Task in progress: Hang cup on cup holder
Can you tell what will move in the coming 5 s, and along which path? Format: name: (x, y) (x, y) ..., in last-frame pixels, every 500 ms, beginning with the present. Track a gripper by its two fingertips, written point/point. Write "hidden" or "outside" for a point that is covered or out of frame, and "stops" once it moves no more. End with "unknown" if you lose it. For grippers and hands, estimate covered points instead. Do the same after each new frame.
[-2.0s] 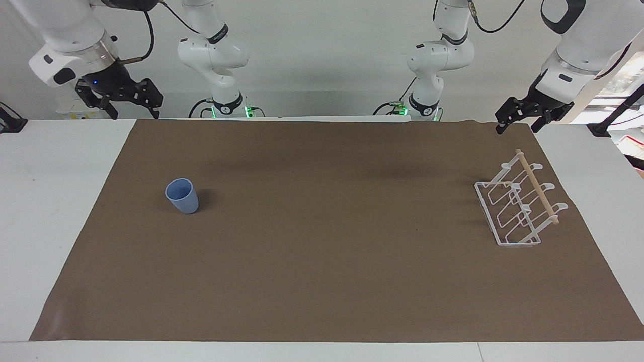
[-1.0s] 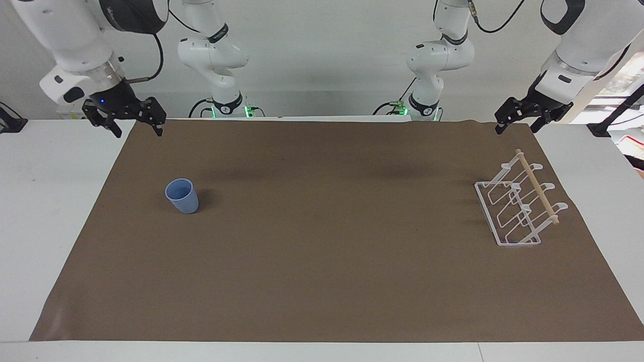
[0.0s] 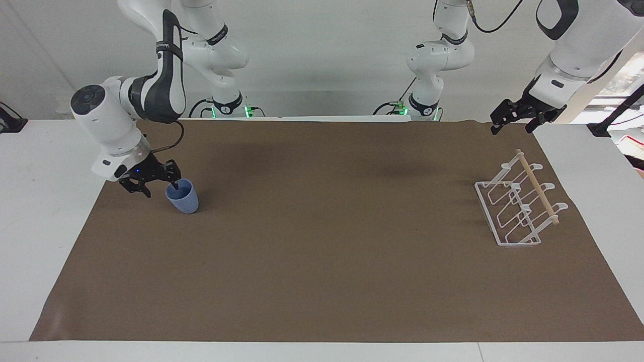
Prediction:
blue plastic cup: (182, 196) (183, 196) (191, 191) (230, 168) (311, 140) (367, 128) (391, 121) (391, 122) (393, 121) (406, 130) (465, 158)
robot's left gripper: (496, 131)/(528, 129) (496, 131)/(528, 129) (497, 132)/(528, 128) (490, 139)/(509, 125) (459, 134)/(464, 112) (427, 139)/(418, 112) (412, 142)/(403, 114) (389, 134)/(385, 107) (383, 132)/(381, 110) (400, 141)/(396, 119) (460, 170)/(456, 148)
robot's right gripper: (151, 195)/(177, 188) (164, 201)/(182, 195) (174, 199)/(175, 198) (217, 176)/(219, 175) (302, 146)/(303, 145) (361, 134)/(362, 134) (379, 126)/(380, 126) (379, 128)/(380, 127) (379, 127)/(380, 126) (367, 136)/(378, 129) (276, 165)/(300, 153)

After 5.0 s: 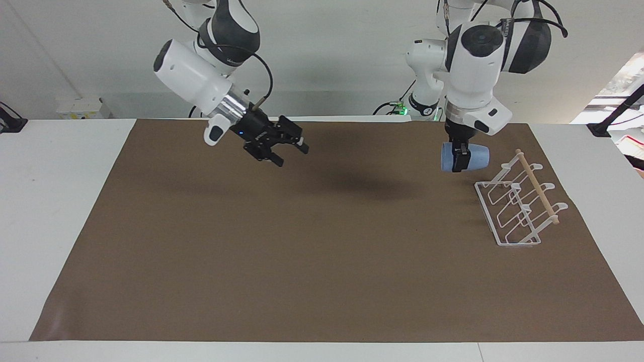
blue plastic cup: (464, 157) (501, 178) (512, 183) (523, 187) (532, 195) (532, 203) (524, 212) (518, 218) stops
robot's left gripper: (458, 170)/(454, 148) (497, 195)/(494, 171) (516, 199)/(510, 176) (527, 203)/(519, 179) (535, 211)/(527, 187) (536, 218)/(529, 194) (529, 231)/(525, 202) (533, 216)/(529, 185) (526, 189)/(532, 158) (506, 173)/(528, 153) (504, 141)/(538, 138)
robot's right gripper: (282, 164)/(305, 152) (172, 153)/(205, 151) (131, 121)/(167, 123) (127, 121)/(164, 123) stops

